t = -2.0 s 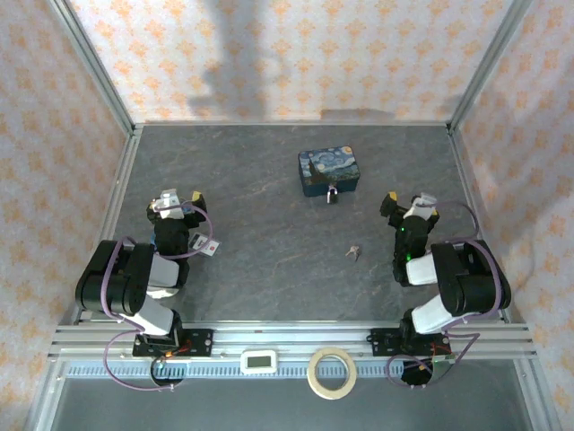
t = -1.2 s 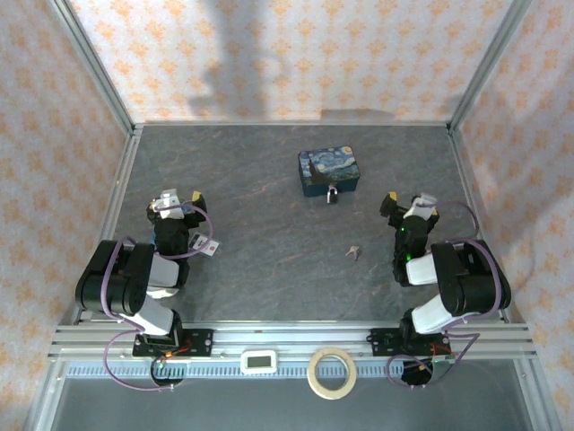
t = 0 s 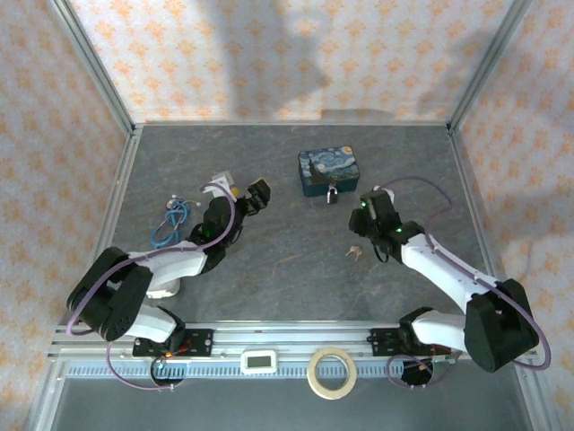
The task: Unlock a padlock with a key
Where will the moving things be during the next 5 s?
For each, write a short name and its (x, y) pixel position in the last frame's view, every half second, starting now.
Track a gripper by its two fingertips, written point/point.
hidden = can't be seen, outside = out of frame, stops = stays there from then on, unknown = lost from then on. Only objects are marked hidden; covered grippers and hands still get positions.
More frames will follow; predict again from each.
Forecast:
small keys on a ring: (353, 252) (353, 252) (353, 256) (335, 240) (320, 235) (330, 248) (330, 249) hidden (327, 242) (317, 234) (312, 232)
robot's left gripper: (242, 185)/(266, 177) (252, 191)/(273, 183) (255, 191)/(275, 182) (278, 204)/(291, 195) (286, 214)/(297, 203) (276, 207)/(292, 197) (273, 204)/(289, 194) (270, 202)/(287, 192) (272, 207)/(288, 196) (298, 223)/(307, 214) (311, 217)/(315, 213)
robot's right gripper: (352, 220)/(367, 221) (351, 247)/(360, 247) (355, 251)/(355, 251) (325, 226)/(325, 226) (318, 232)/(318, 232) (333, 245)/(344, 246) (326, 246)/(338, 246) (334, 246)/(336, 246) (330, 241)/(330, 241) (319, 231)/(319, 231) (313, 226)/(313, 226)

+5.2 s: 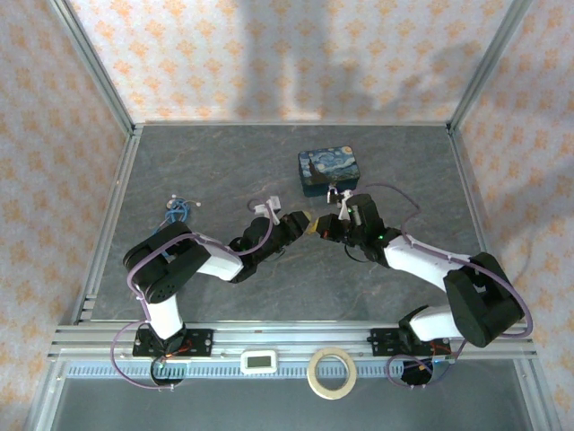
blue painted tin box: (329, 171) (329, 171) (329, 171) (317, 175) (300, 182) (283, 189) stops
small metal padlock: (332, 195) (332, 195) (332, 195) (323, 199) (309, 206) (293, 214) stops
small keys on a ring: (310, 231) (309, 230) (287, 206) (284, 214) (281, 214) (277, 207) (286, 196) (291, 196) stops
robot's left gripper: (312, 216)/(314, 214) (313, 214)/(313, 214) (287, 192)/(287, 192) (282, 195)/(282, 195) (281, 197)/(281, 197) (276, 191)/(276, 191) (286, 178)/(286, 178) (292, 178)/(292, 178) (292, 176)/(292, 176) (291, 177)/(291, 177) (278, 173)/(289, 182)
robot's right gripper: (313, 226)/(313, 226) (311, 227)/(314, 227) (335, 171)/(361, 172) (338, 156)/(358, 154) (307, 176)/(320, 172) (295, 176)/(312, 170) (298, 196)/(303, 192) (299, 194)/(300, 189) (292, 199)/(293, 196) (291, 194)/(291, 194) (291, 194)/(291, 194)

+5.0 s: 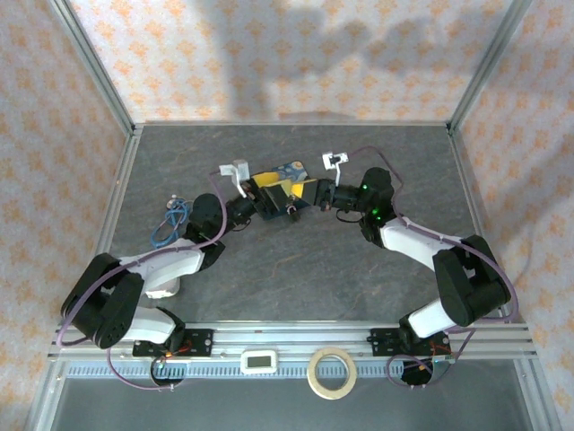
small keys on a ring: (291, 199) (291, 204) (290, 204) (290, 202) (290, 201) (290, 202) (290, 202) (305, 196) (323, 195) (329, 200) (330, 206)
robot's left gripper: (281, 173)/(291, 182) (281, 182)/(287, 185) (290, 184)/(290, 184) (289, 182)/(289, 182) (288, 182)/(288, 182) (287, 181)/(287, 181) (288, 179)/(288, 179) (281, 184)/(288, 185) (292, 218)/(305, 215) (289, 210)/(304, 206) (295, 207)/(306, 203)
robot's right gripper: (291, 193)/(291, 193) (291, 200)/(291, 200) (291, 201)/(291, 201) (289, 199)/(290, 196) (290, 200)/(291, 198) (289, 201)/(289, 199) (289, 201)/(289, 201) (298, 197)/(298, 197) (325, 198)/(325, 198) (329, 199)/(329, 199) (329, 200)/(329, 200)

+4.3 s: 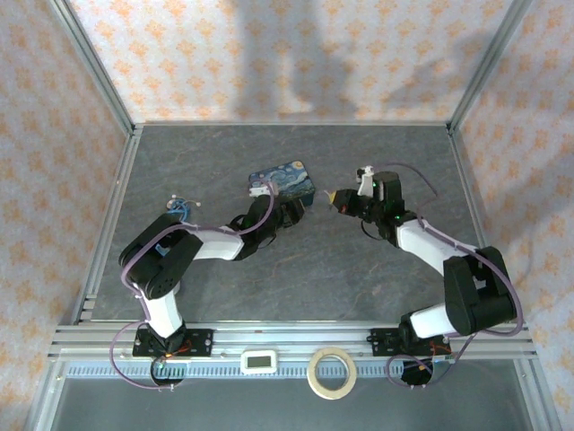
blue painted tin box: (283, 189) (281, 187) (280, 185) (279, 183) stops
small metal padlock: hidden hidden (296, 212) (295, 209) (294, 205) stops
small keys on a ring: (329, 198) (330, 204) (330, 209) (322, 214) (312, 219) (308, 219) (304, 218) (304, 215) stops
robot's left gripper: (290, 207)/(305, 202) (292, 210)/(306, 205) (300, 204)/(302, 203) (295, 207)/(295, 207) (298, 203)/(299, 203) stops
robot's right gripper: (329, 198)/(329, 198) (329, 200)/(329, 200) (330, 205)/(330, 205) (325, 220)/(325, 220) (312, 221)/(312, 221) (307, 220)/(307, 220) (305, 220)/(305, 220) (304, 218)/(304, 218) (301, 213)/(301, 213) stops

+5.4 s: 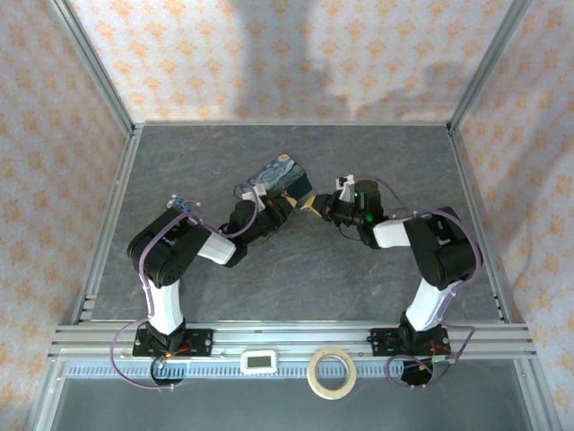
small keys on a ring: (306, 208) (307, 217) (318, 215) (324, 211) (318, 205) (315, 201) (312, 197) (316, 200) (319, 204) stops
robot's left gripper: (299, 202)/(300, 201) (299, 202)/(299, 202) (304, 201)/(304, 201) (297, 210)/(305, 204) (312, 203)/(316, 196) (317, 198)/(318, 195) (317, 196)/(317, 196) (317, 192)/(317, 192) (319, 198)/(319, 198) stops
robot's right gripper: (305, 205)/(305, 205) (307, 215)/(307, 215) (319, 214)/(319, 214) (325, 206)/(325, 206) (320, 197)/(320, 197) (317, 197)/(317, 197) (318, 200)/(320, 201) (320, 197)/(323, 196) (319, 204)/(321, 202) (317, 207)/(318, 206) (317, 206)/(317, 206)

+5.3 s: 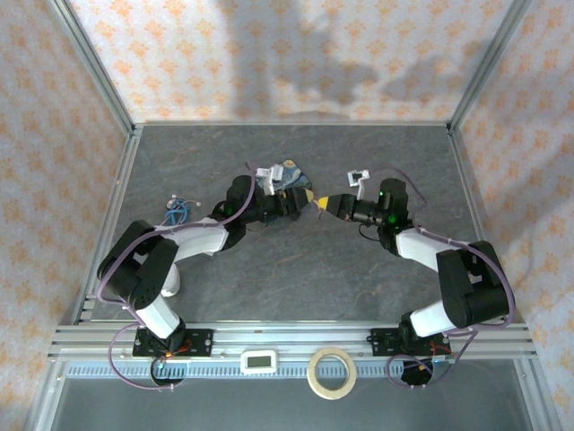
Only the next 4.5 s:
small metal padlock: (294, 213) (294, 213) (292, 212) (290, 212) (289, 210) (298, 202) stops
small keys on a ring: (317, 207) (329, 207) (330, 209) (331, 211) (328, 215) (313, 219) (311, 214) stops
robot's left gripper: (308, 196)/(315, 194) (289, 218)/(301, 213) (294, 214)/(307, 209) (301, 205)/(302, 205) (296, 206)/(296, 206) (304, 200)/(304, 200) stops
robot's right gripper: (318, 205)/(318, 205) (329, 205)/(329, 205) (332, 200)/(332, 200) (334, 200)/(334, 200) (326, 213)/(326, 213) (312, 217)/(312, 217) (311, 213)/(311, 213) stops

